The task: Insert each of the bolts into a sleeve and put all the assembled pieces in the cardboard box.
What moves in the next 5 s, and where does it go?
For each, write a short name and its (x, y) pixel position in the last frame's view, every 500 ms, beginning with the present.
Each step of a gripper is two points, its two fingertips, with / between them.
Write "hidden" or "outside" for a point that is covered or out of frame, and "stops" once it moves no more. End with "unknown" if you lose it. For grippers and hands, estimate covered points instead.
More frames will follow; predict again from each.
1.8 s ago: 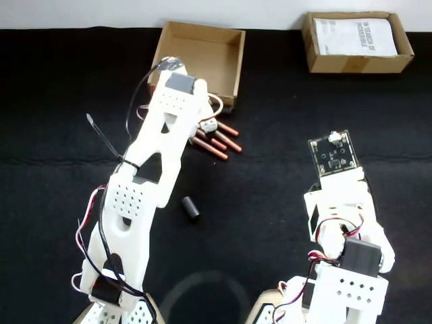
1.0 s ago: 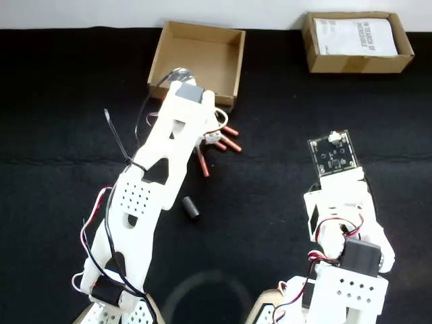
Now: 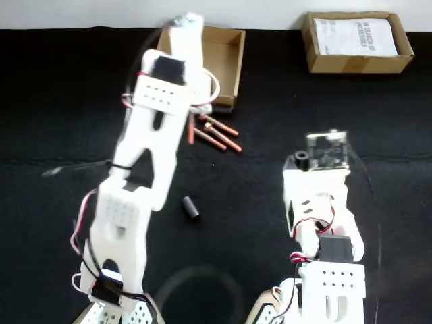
copper bolt: (192, 120) (172, 141) (177, 143) (217, 140) (246, 130) (258, 133) (260, 143) (263, 140) (264, 143) (263, 152) (261, 172)
black sleeve: (302, 161) (271, 151) (260, 172) (259, 182) stops
left gripper: (187, 107)/(197, 107) (168, 124)/(179, 124) (172, 129)/(184, 130) (213, 128)/(226, 131) (242, 117)/(256, 122) (253, 120)/(268, 125) (254, 130)/(269, 136) (258, 126)/(273, 132) (258, 130)/(273, 136) (257, 140)/(272, 146) (253, 160)/(277, 173)
right gripper: (292, 157)/(308, 157) (260, 145)/(278, 148) (249, 167)/(268, 167) (248, 179)/(267, 178) (249, 176)/(267, 175) (249, 174)/(267, 172) (250, 174)/(267, 172) (250, 176)/(268, 174) stops

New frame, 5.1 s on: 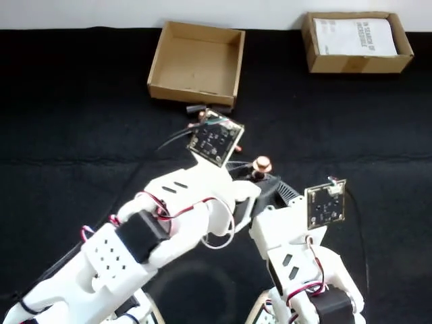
copper bolt: (261, 176) (260, 182) (261, 173) (253, 128) (240, 80) (227, 46) (215, 42) hidden hidden (210, 85) hidden
black sleeve: (261, 181) (260, 180) (261, 171) (253, 125) (241, 76) (229, 39) (214, 37) hidden hidden hidden hidden
left gripper: (252, 164)/(279, 179) (227, 200)/(268, 243) (160, 175)/(181, 195) (98, 152)/(104, 153) (73, 160)/(79, 160) (61, 178)/(67, 178) (57, 196)/(62, 196) (61, 204)/(66, 204) (63, 207)/(69, 207) (66, 210)/(72, 210) (65, 210)/(70, 210)
right gripper: (250, 176)/(269, 176) (248, 176)/(269, 176) (249, 168)/(271, 166) (240, 123)/(264, 119) (229, 78)/(250, 70) (221, 48)/(235, 36) (208, 46)/(216, 30) (202, 59)/(218, 40) (204, 78)/(225, 58) (209, 102)/(228, 85) (213, 122)/(227, 101)

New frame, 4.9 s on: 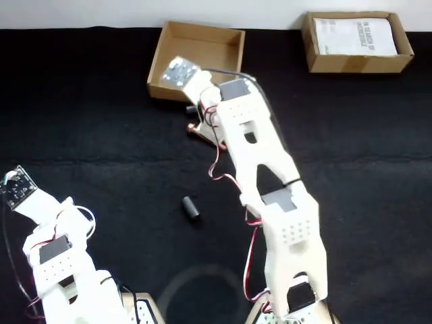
copper bolt: hidden hidden (219, 124) (218, 126) (216, 133) (213, 140) (211, 144) (211, 144) (211, 144) (217, 139) (227, 129)
copper bolt: hidden hidden (222, 138) (222, 139) (220, 144) (218, 150) (217, 153) stops
copper bolt: (207, 137) (207, 137) (207, 137) (206, 139) (203, 149) (200, 158) (198, 164) stops
shallow open cardboard box: (197, 64) (197, 64) (196, 58) stops
left gripper: (66, 210)/(72, 210) (59, 212)/(65, 212) (57, 216)/(62, 216) (57, 215)/(62, 215) (58, 213)/(64, 213) (60, 212)/(65, 212) (75, 202)/(81, 202) (110, 182)/(117, 180) (147, 160)/(160, 155) (178, 142)/(194, 134) (206, 131)/(222, 121)
right gripper: (212, 122)/(227, 101) (216, 123)/(226, 100) (219, 118)/(225, 100) (219, 114)/(226, 101) (223, 95)/(232, 84) (226, 77)/(237, 68) (235, 89)/(246, 80) (252, 145)/(263, 136) (265, 191)/(276, 182) (268, 203)/(278, 194) (269, 199)/(280, 190)

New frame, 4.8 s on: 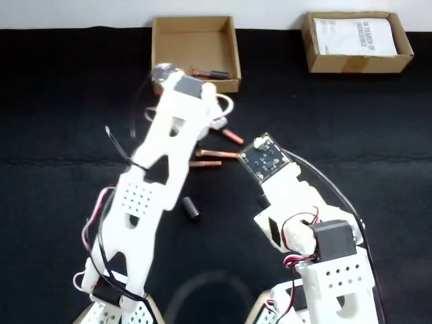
copper bolt: (225, 132) (231, 125) (238, 119) (239, 117) (236, 119) (233, 120) (224, 126) (217, 90) (201, 59) (166, 64) (148, 101)
black sleeve: hidden hidden hidden hidden hidden hidden hidden hidden (291, 143) (285, 169) (285, 171)
left gripper: (201, 135)/(219, 124) (213, 125)/(227, 116) (225, 115)/(235, 108) (229, 111)/(238, 106) (226, 113)/(236, 108) (224, 113)/(234, 109) (219, 113)/(229, 113) (212, 75)/(224, 76) (195, 42)/(209, 45) (158, 43)/(174, 50) (140, 78)/(155, 85)
right gripper: (266, 201)/(277, 192) (273, 196)/(285, 188) (281, 190)/(293, 183) (289, 186)/(301, 178) (289, 186)/(302, 178) (290, 186)/(302, 178) (288, 154)/(303, 150) (285, 135)/(304, 135) (279, 140)/(300, 141) (272, 166)/(294, 164) (272, 167)/(294, 165)

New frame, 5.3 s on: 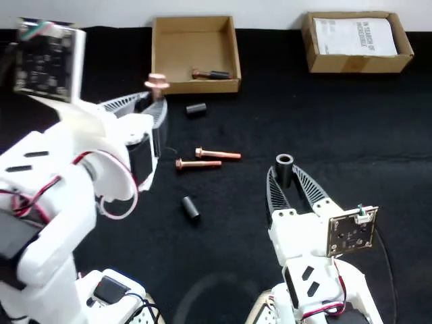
copper bolt: (157, 113) (177, 131) (229, 130) (275, 124) (288, 115) (288, 116) (285, 122) (281, 123) (278, 131) (274, 154) (277, 146)
black sleeve: (284, 171) (279, 173) (274, 171) (273, 167) (273, 169) (273, 169) (274, 169) (274, 167) (273, 166) (274, 161) (277, 150)
left gripper: (150, 94)/(164, 99) (170, 114)/(183, 121) (222, 111)/(235, 120) (271, 109)/(282, 118) (287, 98)/(298, 108) (287, 98)/(298, 108) (285, 106)/(295, 114) (280, 108)/(290, 117) (272, 117)/(283, 124) (265, 141)/(280, 148) (204, 148)/(215, 153)
right gripper: (272, 167)/(294, 165) (267, 169)/(288, 167) (262, 168)/(283, 165) (262, 166)/(282, 162) (261, 167)/(280, 163) (261, 167)/(280, 163) (262, 167)/(281, 163) (262, 164)/(282, 161) (262, 163)/(281, 160) (264, 158)/(283, 155) (266, 146)/(286, 143)

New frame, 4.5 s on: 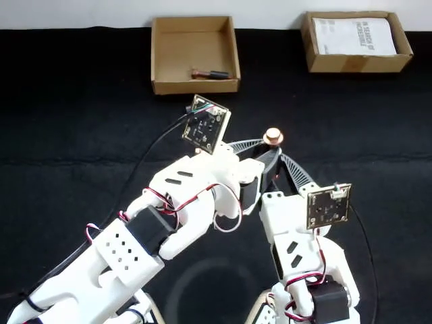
copper bolt: (274, 154) (277, 146) (280, 138) (280, 83) (261, 26) hidden hidden (193, 66) (190, 63) (188, 62) (186, 61)
black sleeve: (274, 161) (277, 150) (279, 139) (279, 83) (261, 25) hidden hidden (188, 65) (185, 63) (183, 60) (180, 58)
left gripper: (265, 141)/(280, 148) (204, 148)/(215, 153) (143, 154)/(150, 158) (109, 153)/(114, 155) (88, 162)/(93, 163) (82, 179)/(87, 179) (85, 188)/(90, 188) (84, 187)/(89, 188) stops
right gripper: (264, 158)/(283, 155) (266, 146)/(286, 143) (267, 134)/(290, 131) (266, 78)/(290, 75) (248, 25)/(271, 21) (219, 25)/(237, 18) (197, 51)/(206, 40) (188, 70)/(191, 57) (184, 70)/(186, 55) (184, 72)/(187, 53) (185, 75)/(190, 53)

